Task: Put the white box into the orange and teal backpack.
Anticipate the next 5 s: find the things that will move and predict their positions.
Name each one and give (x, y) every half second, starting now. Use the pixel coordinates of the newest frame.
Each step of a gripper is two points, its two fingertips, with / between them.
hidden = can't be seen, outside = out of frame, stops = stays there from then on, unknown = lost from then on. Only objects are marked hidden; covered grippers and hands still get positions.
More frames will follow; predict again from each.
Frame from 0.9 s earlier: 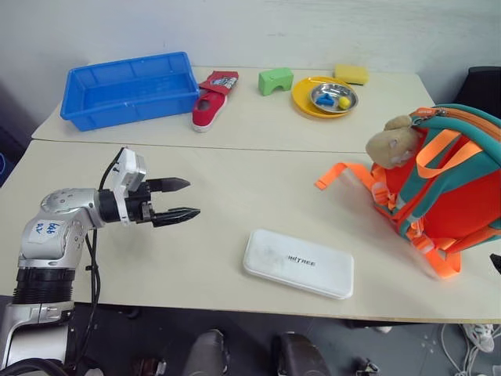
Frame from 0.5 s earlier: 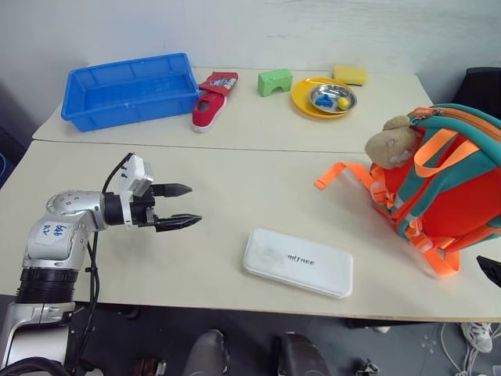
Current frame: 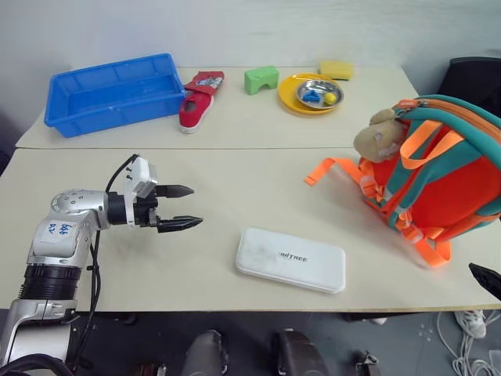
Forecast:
white box: (290, 260) (290, 260) (290, 260) (297, 259) (298, 258) (279, 253) (273, 243) (269, 216) (265, 185) (261, 154) (253, 115)
orange and teal backpack: (436, 171) (436, 171) (436, 171) (436, 171) (436, 171) (438, 173) (438, 174) (439, 170) (441, 162) (442, 155) (410, 170)
beige plush hamster keychain: (378, 139) (378, 139) (378, 139) (378, 139) (378, 139) (381, 142) (382, 143) (385, 137) (389, 127) (394, 117) (345, 148)
left gripper: (194, 191)/(204, 220) (215, 228)/(216, 244) (234, 243)/(233, 248) (242, 253)/(242, 256) (230, 260)/(223, 255) (246, 253)/(239, 251) (259, 238)/(253, 241) (256, 212)/(251, 215) (251, 183)/(246, 188) (247, 155)/(242, 160) (233, 121)/(229, 127)
right gripper: (469, 264)/(499, 217) (396, 273)/(406, 257) (358, 274)/(361, 271) (350, 257)/(351, 260) (351, 259)/(351, 263) (331, 253)/(332, 257) (324, 251)/(326, 255) (338, 227)/(341, 230) (364, 185)/(369, 187) (390, 143)/(398, 144) (370, 177)/(380, 175)

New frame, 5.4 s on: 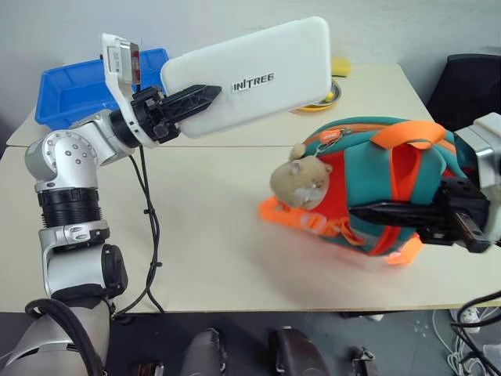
white box: (249, 77) (250, 119) (241, 136) (259, 147) (266, 149) hidden hidden hidden hidden hidden hidden
orange and teal backpack: (380, 186) (370, 202) (369, 202) (378, 203) (387, 204) (384, 201) (372, 196) (376, 199) stops
beige plush hamster keychain: (300, 181) (309, 213) (316, 216) (320, 209) (320, 204) (309, 196) (291, 185) (298, 183) (302, 181) (271, 161) (262, 199)
left gripper: (222, 89)/(218, 96) (219, 127)/(214, 131) (211, 144)/(206, 144) (232, 155)/(227, 151) (240, 155)/(234, 151) (275, 159)/(271, 150) (333, 167)/(330, 149) (278, 184)/(283, 146) (293, 192)/(294, 160) (266, 169)/(266, 153) (259, 204)/(259, 192)
right gripper: (348, 210)/(360, 205) (367, 235)/(375, 230) (365, 237)/(374, 234) (366, 242)/(375, 238) (372, 240)/(381, 235) (362, 234)/(372, 230) (341, 227)/(351, 224) (341, 229)/(351, 226) (338, 233)/(348, 231) (344, 237)/(354, 235) (360, 227)/(369, 226)

